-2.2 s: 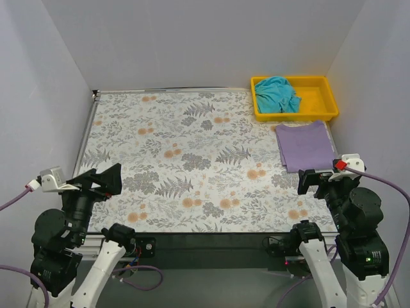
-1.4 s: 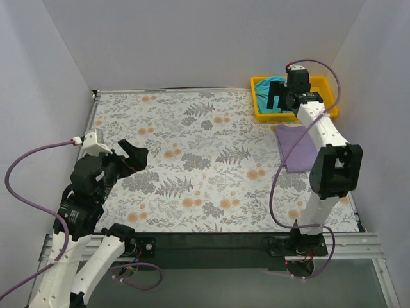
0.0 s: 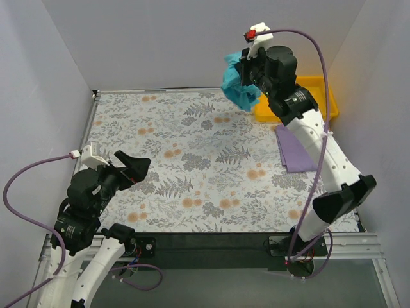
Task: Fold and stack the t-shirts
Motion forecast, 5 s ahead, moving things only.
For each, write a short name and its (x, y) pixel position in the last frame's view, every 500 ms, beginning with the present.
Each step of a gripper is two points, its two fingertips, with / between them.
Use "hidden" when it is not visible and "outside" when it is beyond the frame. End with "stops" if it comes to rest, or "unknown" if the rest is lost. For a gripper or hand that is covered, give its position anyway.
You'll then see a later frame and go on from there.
teal t-shirt: (242, 82) (216, 136) (195, 179) (195, 178) (195, 175) (194, 166) (194, 164) (194, 164) (195, 163) (197, 162) (194, 157)
robot's left gripper: (131, 166)/(150, 158) (138, 172)/(157, 164) (153, 198)/(171, 186) (159, 206)/(176, 193) (164, 185)/(178, 177) (149, 173)/(166, 163) (140, 190)/(155, 178) (142, 188)/(154, 180) (149, 185)/(152, 183) (148, 168)/(150, 167) (126, 137)/(128, 135)
robot's right gripper: (238, 64)/(239, 64) (233, 142)/(247, 137) (236, 167)/(250, 162) (236, 172)/(249, 167) (236, 178)/(248, 173) (236, 176)/(249, 172) (234, 177)/(247, 172) (236, 176)/(249, 171) (237, 176)/(250, 171) (234, 172)/(247, 168) (252, 147)/(252, 147)

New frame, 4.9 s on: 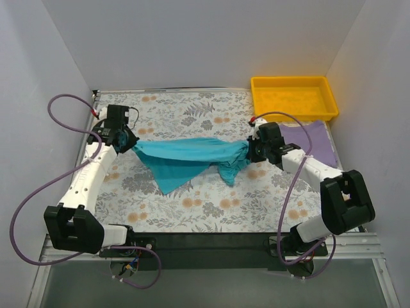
teal t-shirt: (192, 160) (199, 143) (204, 148) (209, 158) stops
robot's left gripper: (130, 145)/(132, 143) (113, 118)/(116, 116) (115, 137)/(117, 136) (127, 160)/(129, 158) stops
robot's right gripper: (247, 156)/(248, 155) (278, 114)/(279, 114) (267, 122)/(272, 120) (248, 145)/(258, 143) (246, 160)/(254, 159) (243, 164)/(250, 162) (251, 163)/(259, 161) (252, 166)/(256, 165) (250, 160)/(254, 159) (259, 171)/(264, 171) (253, 166)/(261, 164)

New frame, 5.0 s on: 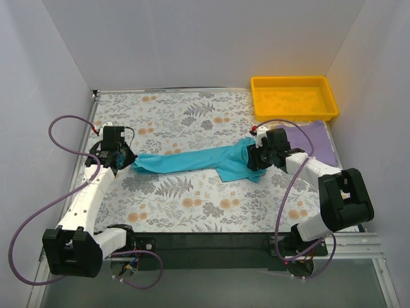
teal t-shirt: (210, 160) (210, 160) (202, 149) (187, 131) (187, 121) (184, 155) (199, 162) (198, 150) stops
robot's left gripper: (129, 160)/(131, 158) (129, 160)/(131, 158) (129, 159)/(131, 158) (107, 102)/(109, 100) (49, 96)/(51, 93) (50, 77)/(53, 75) (122, 130)/(124, 128) (130, 125)/(131, 124) (123, 125)/(125, 124) (128, 132)/(130, 130) (122, 137)/(132, 129)
robot's right gripper: (248, 166)/(256, 162) (247, 167)/(253, 165) (249, 161)/(250, 161) (264, 99)/(265, 98) (314, 91)/(315, 91) (308, 66)/(309, 65) (253, 110)/(254, 110) (252, 107)/(253, 107) (249, 115)/(250, 115) (252, 123)/(252, 123) (249, 127)/(257, 127)

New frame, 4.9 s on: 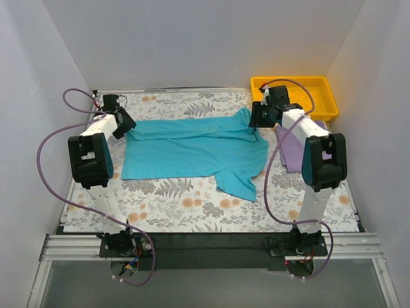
teal t-shirt: (197, 150) (197, 157) (196, 165) (195, 172) stops
robot's left gripper: (123, 135)/(133, 128) (132, 159)/(142, 151) (130, 175)/(138, 167) (121, 192)/(128, 182) (117, 156)/(125, 145) (126, 134)/(134, 124) (137, 138)/(145, 130) (134, 143)/(142, 135) (134, 143)/(141, 135) (132, 144)/(141, 135) (132, 138)/(147, 128)
robot's right gripper: (249, 126)/(257, 126) (239, 158)/(246, 156) (241, 181)/(247, 179) (246, 197)/(253, 196) (256, 141)/(264, 142) (249, 129)/(255, 132) (247, 129)/(252, 132) (255, 135)/(256, 136) (261, 145)/(262, 146) (259, 146)/(263, 149) (231, 152)/(237, 148)

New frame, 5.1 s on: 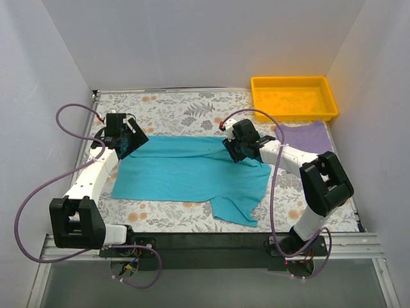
robot's left gripper: (131, 150)/(146, 140) (130, 163)/(145, 152) (130, 164)/(146, 154) (132, 166)/(147, 156) (133, 166)/(148, 156) (133, 166)/(148, 157) (133, 167)/(148, 157) (133, 167)/(148, 158) (132, 168)/(147, 158) (132, 168)/(147, 158) (130, 166)/(145, 155)
robot's right gripper: (232, 156)/(238, 152) (236, 159)/(238, 157) (228, 132)/(228, 131) (230, 128)/(235, 124) (217, 136)/(222, 131) (216, 142)/(221, 137) (218, 141)/(222, 138) (220, 138)/(221, 137) (223, 145)/(224, 144) (228, 171)/(229, 170) (226, 166)/(231, 163)

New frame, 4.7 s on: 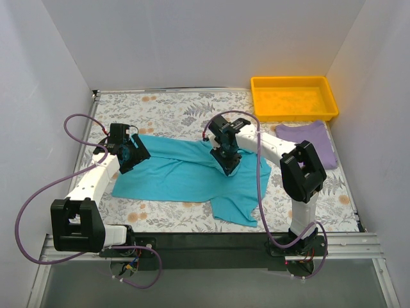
robot's left gripper: (133, 168)/(148, 158) (122, 160)/(134, 148) (130, 141)/(140, 132) (135, 142)/(143, 135) (127, 143)/(134, 135) (121, 145)/(134, 131) (159, 152)/(178, 147) (160, 163)/(180, 159) (160, 165)/(179, 160) stops
robot's right gripper: (226, 175)/(229, 173) (246, 149)/(253, 149) (258, 137)/(263, 139) (256, 138)/(258, 138) (265, 127)/(265, 128) (261, 126)/(265, 128) (243, 150)/(247, 151) (235, 155)/(239, 157) (235, 154)/(238, 155) (236, 152)/(237, 153) (237, 159)/(241, 160)

